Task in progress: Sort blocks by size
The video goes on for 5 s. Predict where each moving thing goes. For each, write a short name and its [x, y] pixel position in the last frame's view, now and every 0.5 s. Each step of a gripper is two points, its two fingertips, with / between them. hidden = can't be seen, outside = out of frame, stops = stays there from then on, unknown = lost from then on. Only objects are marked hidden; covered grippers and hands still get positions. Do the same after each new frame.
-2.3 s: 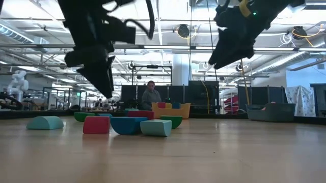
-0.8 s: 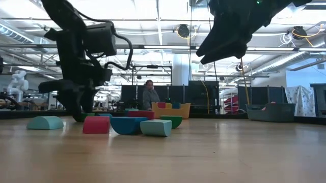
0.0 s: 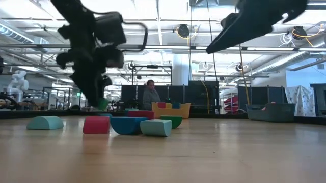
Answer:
green half-cylinder block: [99, 104] [132, 83] [164, 62] [197, 41] [200, 40] [204, 40] [225, 39] [254, 39] hidden hidden hidden
robot's left gripper: [99, 109]/[94, 107] [136, 70]/[131, 64] [169, 65]/[165, 56] [202, 51]/[199, 39] [208, 55]/[204, 42] [215, 47]/[211, 34] [203, 67]/[199, 55] [188, 89]/[186, 83] [182, 91]/[182, 91] stops
robot's right gripper: [213, 48]/[207, 51] [212, 31]/[202, 33] [201, 18]/[191, 19] [208, 40]/[195, 38] [209, 48]/[199, 46] [208, 46]/[198, 44] [219, 49]/[213, 49] [300, 39]/[290, 44] outside outside outside

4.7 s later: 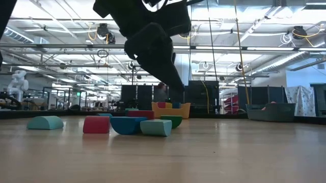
green half-cylinder block: [171, 121] [171, 121] [171, 121] [171, 121] [171, 121] [171, 121] [171, 121] [172, 122] [204, 110] hidden hidden
robot's left gripper: [182, 91]/[182, 92] [182, 91]/[181, 93] [181, 91]/[181, 93] [160, 102]/[157, 105] [144, 100]/[139, 102] [142, 84]/[138, 84] [140, 83]/[136, 83] [141, 82]/[136, 81] [141, 82]/[137, 81] [146, 77]/[142, 75] [146, 77]/[142, 76]
robot's right gripper: outside outside outside [262, 41]/[257, 49] [204, 76]/[206, 81] [179, 115]/[182, 115] [161, 128]/[164, 126] [166, 132]/[168, 131] [198, 122]/[196, 122] [246, 75]/[238, 80] outside/[318, 89]

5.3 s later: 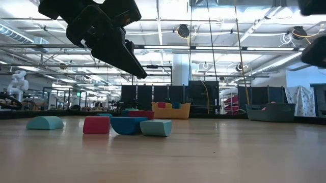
robot's left gripper: [146, 77]/[142, 76] [146, 77]/[142, 76] [145, 77]/[142, 76] [145, 77]/[142, 76] [145, 77]/[142, 76] [145, 78]/[143, 75] [127, 93]/[122, 92] [99, 106]/[94, 111] [105, 110]/[94, 115] [109, 119]/[96, 122] [109, 125]/[100, 128]
robot's right gripper: outside outside outside outside outside outside outside outside outside/[303, 18] outside/[301, 20] outside/[296, 18]

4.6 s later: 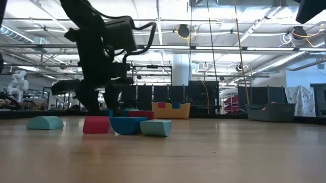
blue half-cylinder block: [106, 115] [109, 115] [147, 93] [167, 70] [180, 53] [187, 59] [189, 60] hidden hidden hidden hidden
robot's left gripper: [110, 122]/[97, 126] [111, 124]/[104, 126] [147, 104]/[145, 104] [174, 70]/[173, 66] [180, 63]/[179, 58] [189, 72]/[188, 67] [190, 70]/[189, 63] [187, 74]/[185, 67] [185, 77]/[183, 71] [186, 82]/[186, 79] [187, 81]/[188, 78]
robot's right gripper: outside/[301, 19] outside/[286, 18] [235, 50]/[232, 52] [206, 53]/[197, 44] [191, 60]/[182, 47] [190, 69]/[178, 57] [189, 70]/[182, 63] [213, 68]/[205, 62] outside/[303, 33] outside outside

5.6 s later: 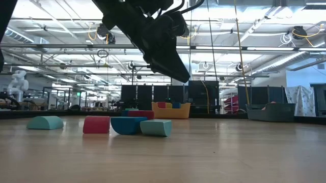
light teal half-cylinder block: [45, 123] [45, 123] [45, 123] [45, 123] [45, 123] [45, 123] [48, 123] [53, 123] [53, 123] [54, 123] [77, 101]
robot's left gripper: [186, 81]/[188, 78] [186, 81]/[188, 79] [186, 87]/[187, 86] [182, 87]/[184, 85] [114, 95]/[108, 92] [51, 97]/[38, 96] [55, 116]/[31, 123] [61, 123]/[37, 130] [73, 120]/[46, 126] [59, 123]/[40, 126] [75, 116]/[65, 115]
robot's right gripper: outside outside outside [301, 29]/[298, 33] [256, 41]/[258, 43] [240, 38]/[243, 41] [240, 37]/[242, 41] [240, 36]/[242, 40] [236, 37]/[239, 41] [235, 37]/[238, 42] [228, 53]/[226, 51]

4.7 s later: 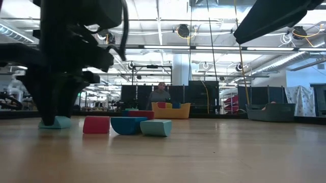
light teal half-cylinder block: [55, 123] [91, 87] [128, 51] [152, 29] [174, 31] [224, 33] [284, 36] hidden hidden hidden hidden
robot's left gripper: [62, 123]/[51, 125] [94, 98]/[85, 95] [149, 43]/[142, 29] [161, 31]/[153, 16] [164, 31]/[154, 10] [144, 54]/[130, 31] [128, 68]/[115, 51] [139, 72]/[132, 66] [145, 70]/[142, 66] stops
robot's right gripper: [235, 37]/[238, 41] [211, 51]/[209, 46] [171, 37]/[169, 31] [150, 31]/[149, 26] [148, 35]/[148, 33] [197, 55]/[195, 53] [277, 34]/[271, 34] outside outside outside outside

